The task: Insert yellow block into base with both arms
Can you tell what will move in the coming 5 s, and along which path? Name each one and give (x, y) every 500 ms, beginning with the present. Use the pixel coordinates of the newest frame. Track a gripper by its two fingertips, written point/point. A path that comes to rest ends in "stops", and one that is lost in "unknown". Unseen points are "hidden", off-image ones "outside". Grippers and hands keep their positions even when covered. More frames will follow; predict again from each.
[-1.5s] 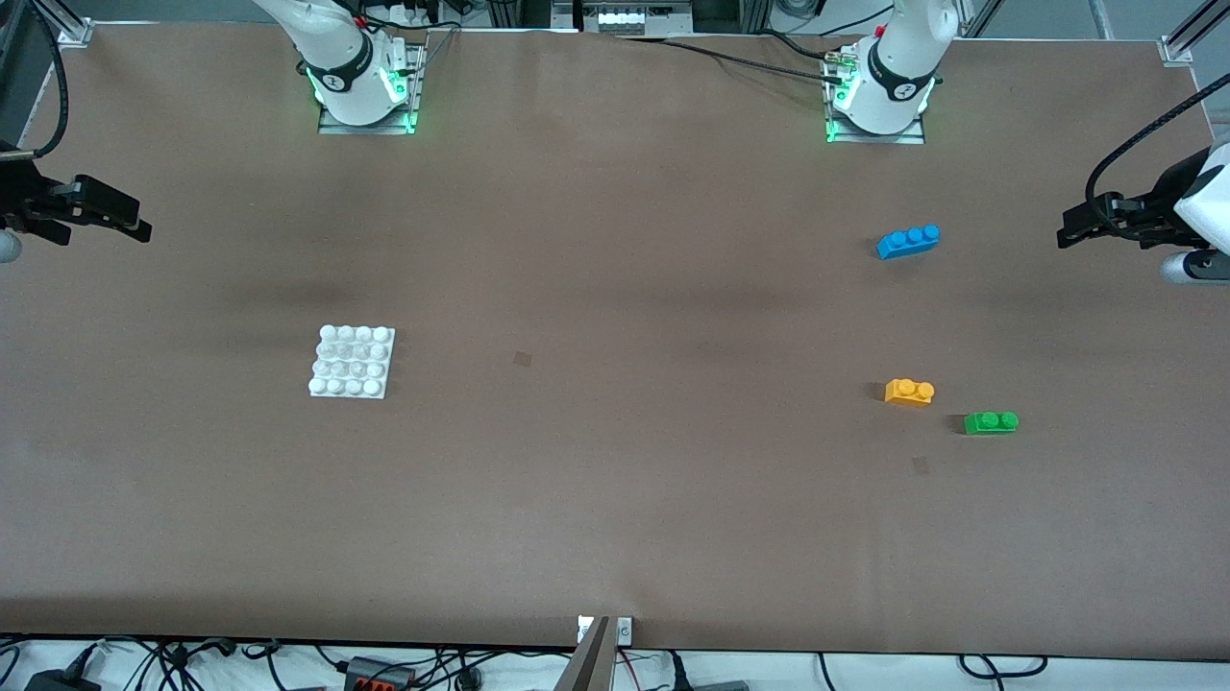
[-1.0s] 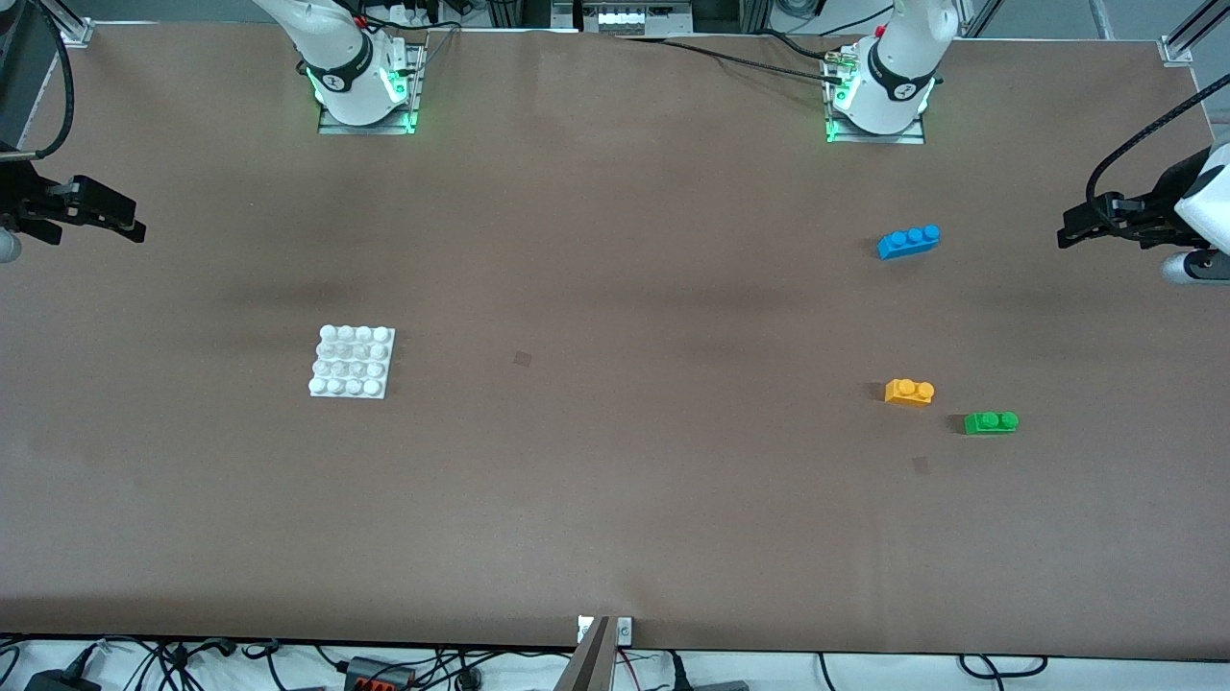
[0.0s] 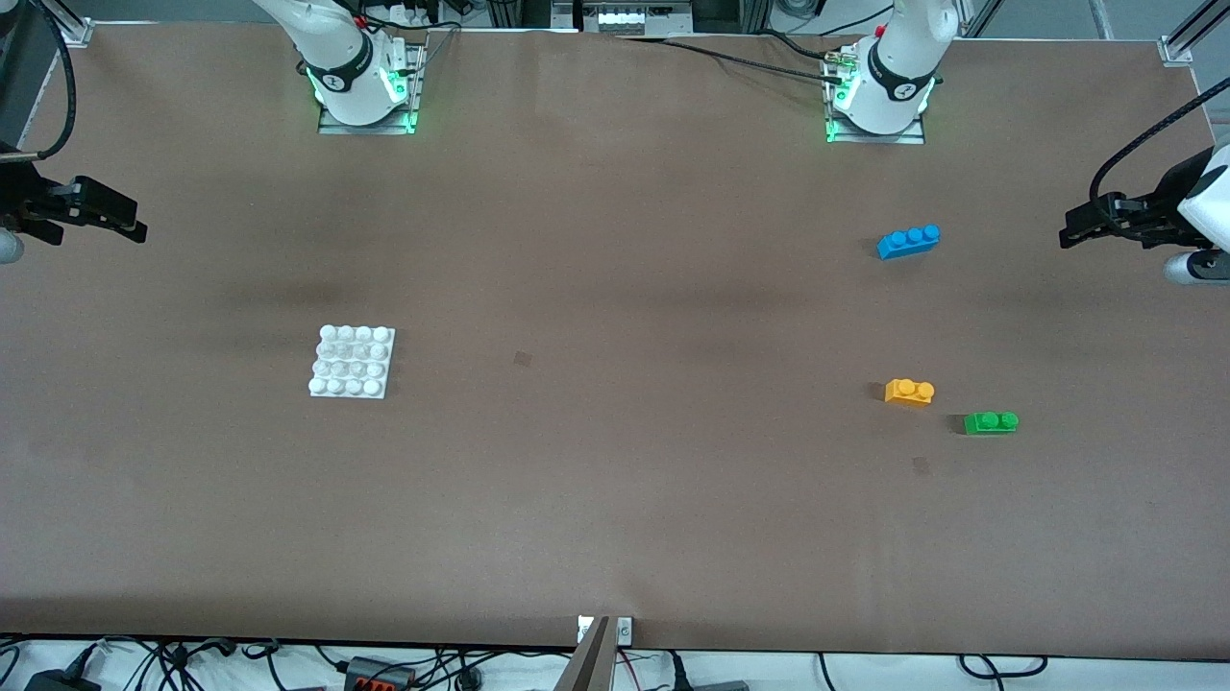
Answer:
robot's left gripper: (1061, 242)/(1138, 242) (1062, 242)/(1138, 242) (1062, 242)/(1139, 242) (1062, 242)/(1139, 242) (1063, 242)/(1139, 242) (1062, 242)/(1139, 242) (1044, 259)/(1116, 260) (979, 350)/(1038, 351) (906, 381)/(959, 387) (899, 382)/(951, 391) (894, 389)/(945, 399)
robot's right gripper: (63, 237)/(140, 235) (82, 244)/(155, 242) (156, 274)/(224, 267) (249, 337)/(304, 336) (291, 345)/(340, 350) (302, 353)/(349, 357) (303, 358)/(351, 361) (305, 360)/(353, 362) (309, 364)/(357, 365) (315, 367)/(363, 367) (337, 367)/(373, 366)

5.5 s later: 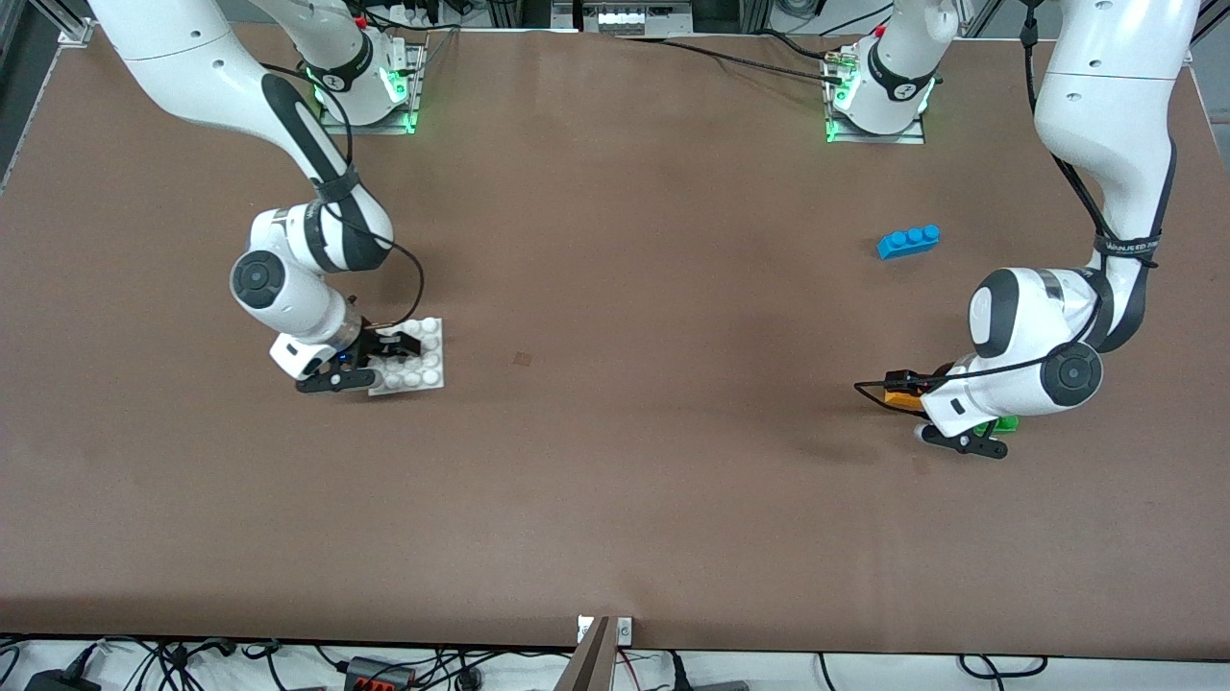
white studded base plate: (404, 355) (491, 348) (569, 353) (623, 342) (644, 332) stops
yellow block: (909, 392) (909, 392) (909, 392) (909, 392) (909, 392) (909, 392) (909, 392) (908, 392) (881, 385) (815, 368) (736, 344)
robot's left gripper: (891, 387)/(942, 399) (890, 383)/(940, 395) (890, 385)/(940, 397) (888, 384)/(937, 396) (890, 385)/(933, 395) (891, 385)/(931, 394) (891, 385)/(928, 394) (893, 385)/(928, 394) (886, 383)/(921, 392) (824, 365)/(859, 375) (701, 330)/(739, 335)
robot's right gripper: (367, 366)/(403, 361) (454, 356)/(490, 353) (533, 357)/(568, 357) (590, 349)/(625, 346) (608, 338)/(646, 335) (586, 323)/(631, 321) (440, 334)/(492, 330) (240, 273)/(309, 266) (155, 267)/(226, 252) (97, 263)/(166, 245) (59, 223)/(136, 206)

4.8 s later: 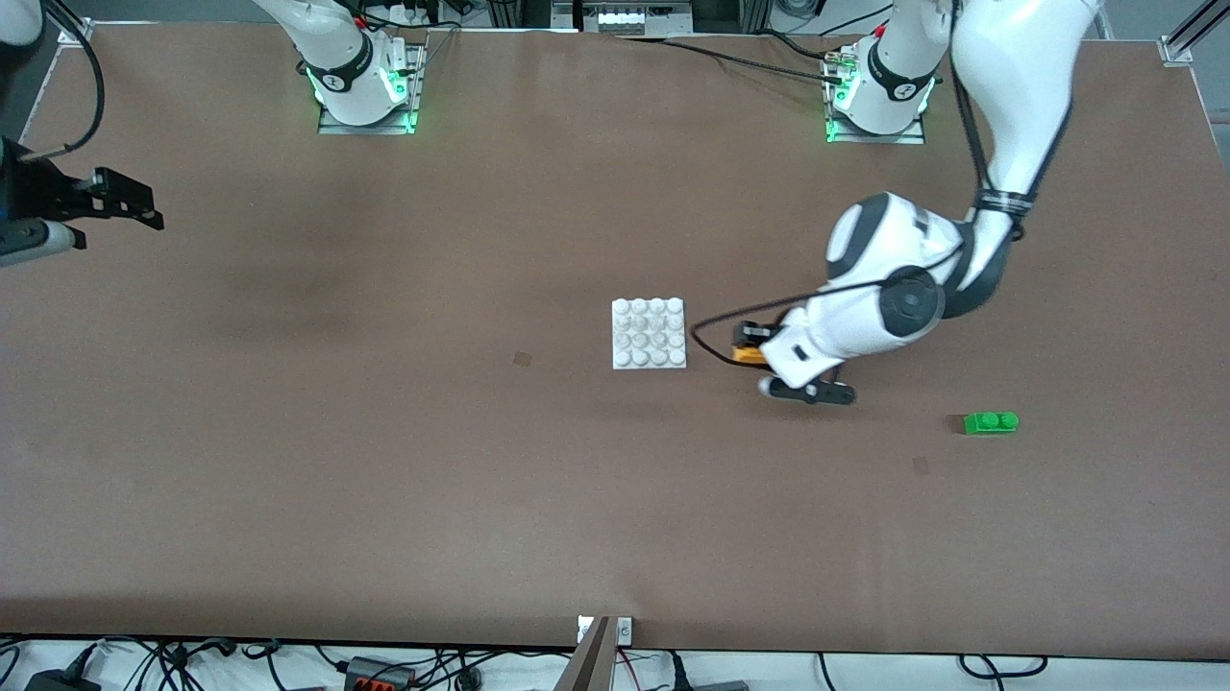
yellow block: (755, 349) (699, 334) (682, 341) hidden hidden hidden hidden hidden hidden hidden hidden
robot's left gripper: (740, 343)/(777, 348) (681, 327)/(721, 334) (665, 343)/(703, 347) (634, 322)/(669, 327) stops
robot's right gripper: (86, 241)/(157, 223) (37, 206)/(116, 190) (32, 213)/(109, 205) (40, 218)/(117, 210) (34, 230)/(112, 223) (52, 229)/(128, 229) stops

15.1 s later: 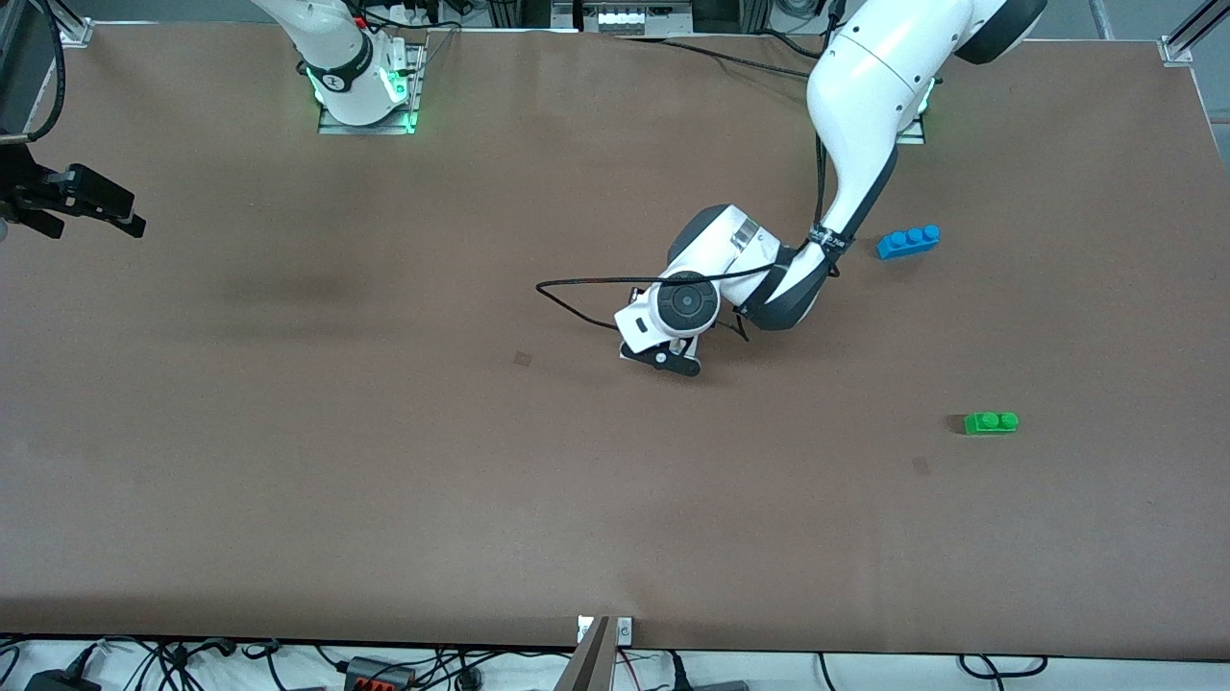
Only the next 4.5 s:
robot's left gripper: (653, 304)/(687, 314) (652, 303)/(685, 315) (651, 303)/(690, 317) (685, 328)/(740, 340) (857, 375)/(916, 370) (983, 354)/(1048, 345) (1046, 289)/(1122, 282) (1026, 291)/(1101, 287) stops

